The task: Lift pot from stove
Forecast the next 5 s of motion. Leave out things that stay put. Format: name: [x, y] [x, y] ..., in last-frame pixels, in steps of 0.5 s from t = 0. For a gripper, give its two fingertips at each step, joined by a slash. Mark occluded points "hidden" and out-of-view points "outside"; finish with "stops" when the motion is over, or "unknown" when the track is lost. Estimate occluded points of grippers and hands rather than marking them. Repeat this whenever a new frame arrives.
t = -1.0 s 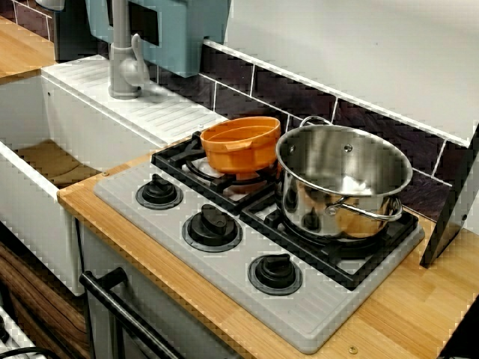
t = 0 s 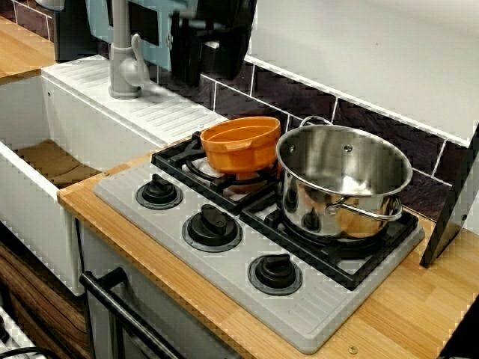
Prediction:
orange pot: [241, 145] [241, 145] [241, 145] [241, 145] [241, 141] [234, 130] [207, 107] [197, 79] [197, 59] [196, 40] [198, 22]
black robot gripper: [190, 85]/[227, 78] [175, 121]/[210, 113] [182, 144]/[214, 136] [199, 163]/[225, 154] [208, 163]/[223, 156] [208, 151]/[217, 146] [179, 128]/[189, 123] [166, 101]/[177, 97] [163, 84]/[175, 80] [161, 66]/[173, 62] [161, 50]/[173, 47]

